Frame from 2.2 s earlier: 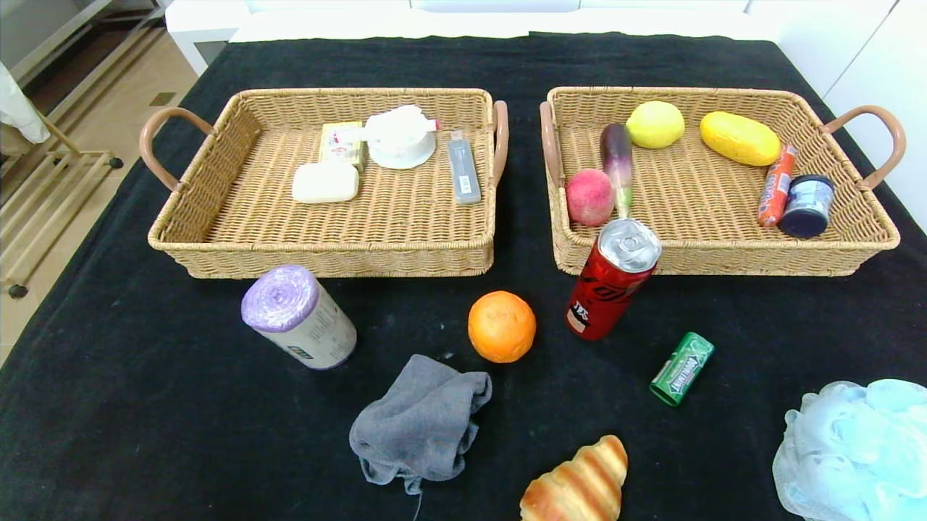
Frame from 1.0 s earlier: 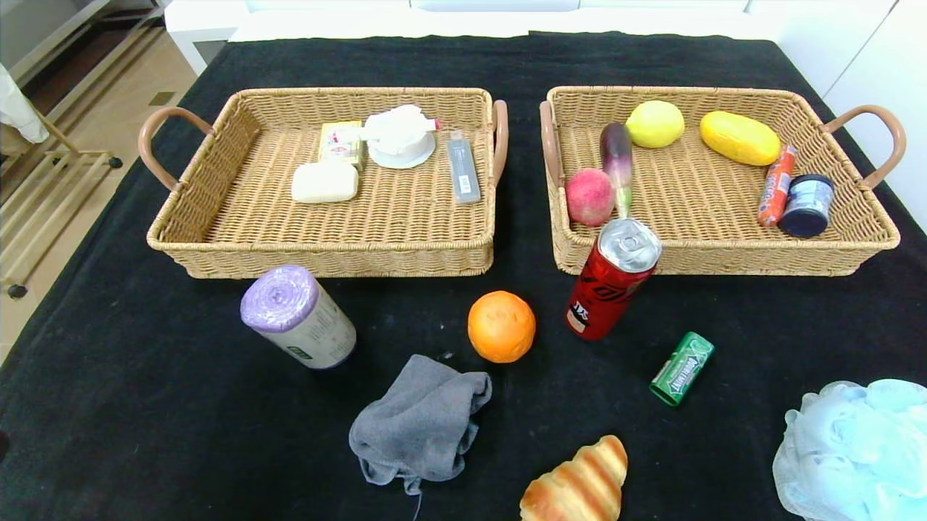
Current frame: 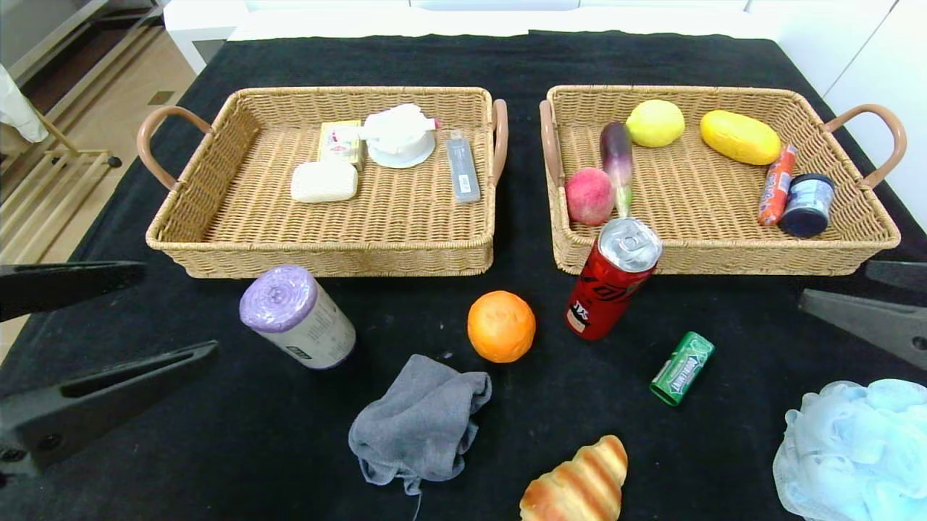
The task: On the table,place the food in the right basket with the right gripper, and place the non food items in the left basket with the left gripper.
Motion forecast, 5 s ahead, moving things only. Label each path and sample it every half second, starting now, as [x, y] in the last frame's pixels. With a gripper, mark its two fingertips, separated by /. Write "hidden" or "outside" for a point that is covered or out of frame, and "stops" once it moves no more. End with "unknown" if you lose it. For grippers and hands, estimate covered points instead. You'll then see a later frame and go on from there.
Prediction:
left gripper: [217, 343]/[146, 271] [266, 334]/[196, 256] [282, 345]/[214, 259] [281, 350]/[214, 261] stops
right gripper: [801, 297]/[866, 269] [742, 310]/[805, 276] [699, 326]/[766, 288] [653, 338]/[725, 296] [609, 329]/[684, 288] [578, 311]/[654, 273] [559, 292]/[635, 256] [554, 277]/[626, 245] [558, 271]/[618, 242] [566, 268]/[616, 243] [570, 265]/[621, 241]

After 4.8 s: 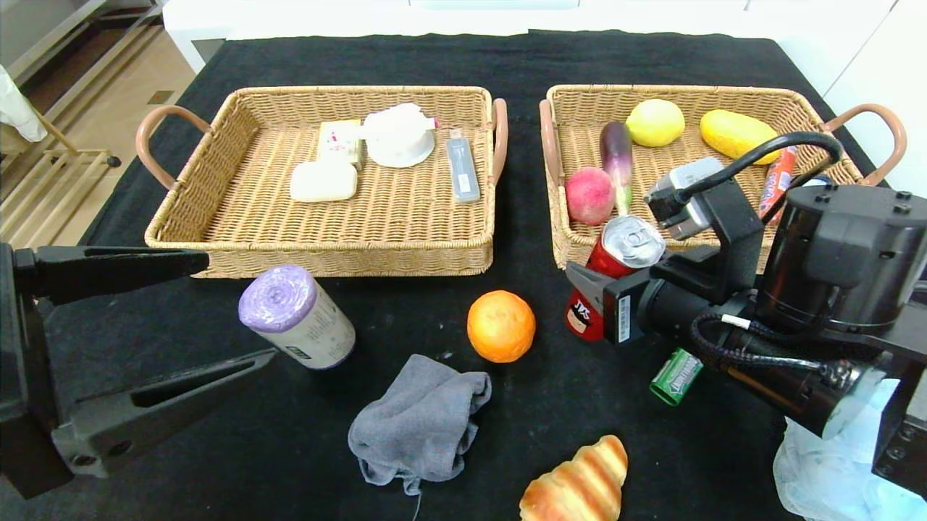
red soda can: [614, 278] [625, 271] [672, 231] [754, 157] [805, 122] [817, 135] [807, 147] [802, 154] [804, 159] [800, 164] [738, 192]
left gripper: [275, 352]/[209, 262] [277, 353]/[210, 263] [280, 356]/[213, 265] [281, 357]/[216, 266] [281, 357]/[216, 266] [281, 357]/[216, 266] [281, 357]/[215, 266] [281, 357]/[214, 266] [280, 357]/[213, 266] [280, 357]/[213, 266] [309, 364]/[246, 278]
right gripper: [566, 268]/[617, 243] [574, 261]/[627, 238] [613, 221]/[670, 201] [697, 141]/[750, 131] [759, 101]/[806, 100] [777, 113]/[820, 116] [772, 126]/[813, 130] [762, 127]/[815, 141] [758, 126]/[817, 145] [759, 120]/[818, 139] [748, 135]/[803, 153]

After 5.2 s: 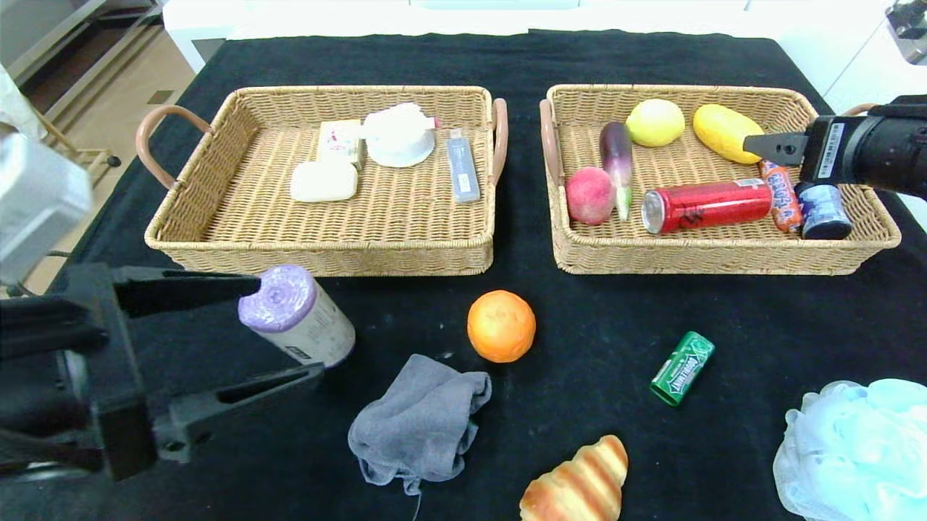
left gripper: [324, 368]/[262, 284] [323, 367]/[259, 282] [277, 357]/[210, 265] stops
right gripper: [743, 143]/[795, 161] [733, 162]/[782, 180] [716, 200]/[765, 216] [693, 245]/[747, 255] [671, 289]/[728, 295] [650, 332]/[711, 332] [642, 340]/[710, 341] [634, 349]/[709, 351] [631, 356]/[707, 359] [655, 359]/[699, 362] [662, 362]/[695, 363]

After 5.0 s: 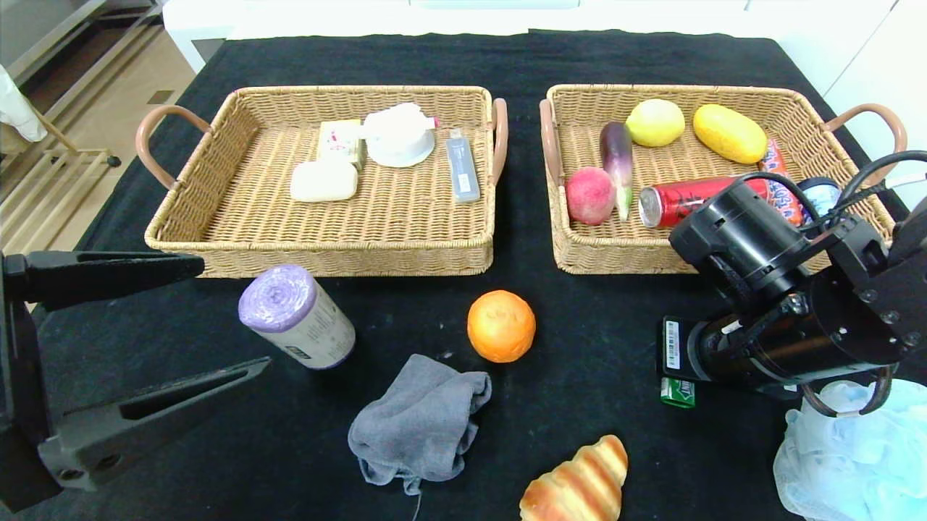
green gum container: [679, 370] [683, 359] [684, 308] [704, 248] [737, 194] [770, 156] [792, 142] [792, 140] [779, 150] [765, 163] [755, 172]
right gripper: [662, 362]/[695, 363] [662, 353]/[699, 354] [662, 307]/[700, 309] [682, 249]/[720, 252] [714, 194]/[753, 198] [749, 158]/[785, 162] [773, 143]/[806, 149] [773, 141]/[805, 148] [765, 140]/[804, 149] [756, 139]/[805, 152] [749, 138]/[806, 153]

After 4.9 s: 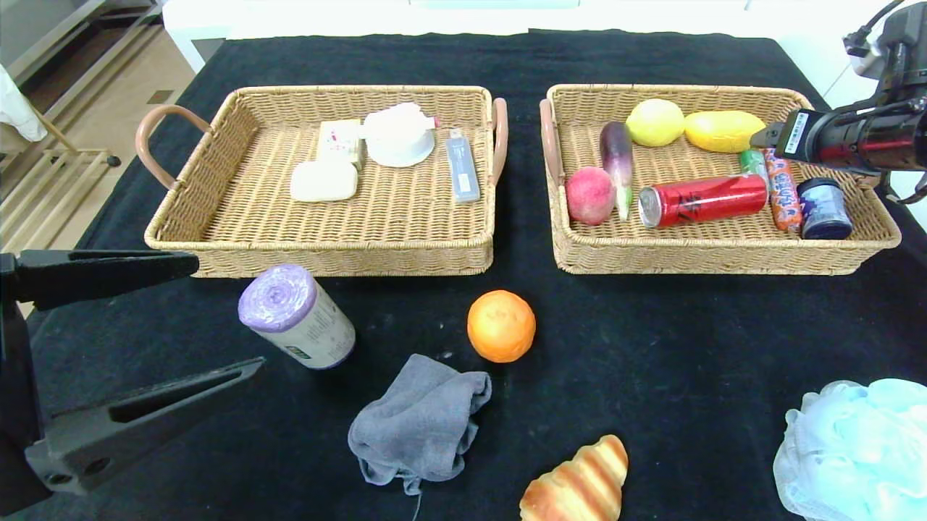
right gripper: [749, 139]/[805, 153] [748, 134]/[805, 150] [720, 124]/[779, 142] [651, 139]/[712, 155] [581, 183]/[644, 197] [521, 232]/[587, 242] [479, 285]/[550, 285] [458, 319]/[534, 311] [448, 336]/[530, 319] [444, 344]/[526, 320] [449, 345]/[522, 319]

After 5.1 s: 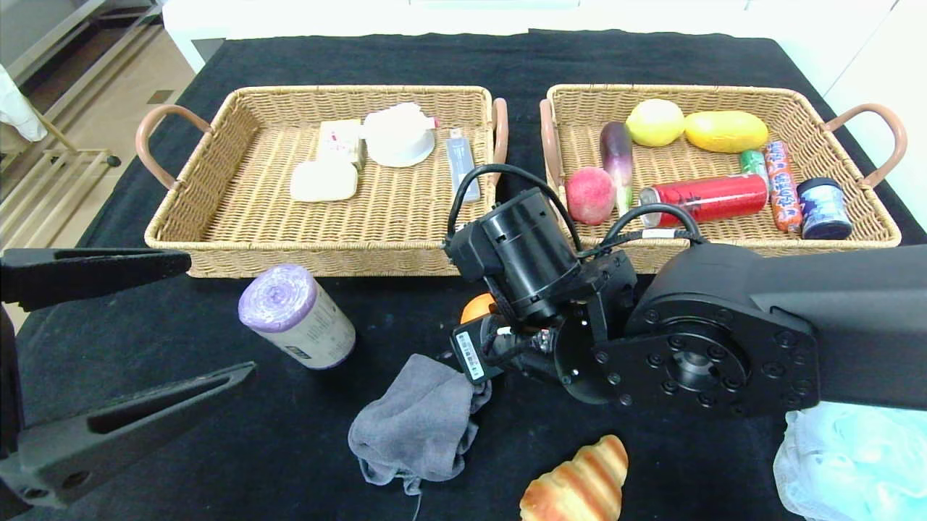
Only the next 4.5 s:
orange: [492, 327] [492, 324] [493, 316] [511, 276] [552, 233] [643, 186] [705, 151] [724, 140] stops
right gripper: [450, 346]/[521, 318] [447, 342]/[521, 315] [446, 333]/[524, 308] [457, 289]/[543, 272] [497, 242]/[584, 233] [588, 189]/[671, 190] [657, 148]/[733, 155] [680, 136]/[751, 145] [685, 136]/[753, 146] [684, 137]/[756, 152]

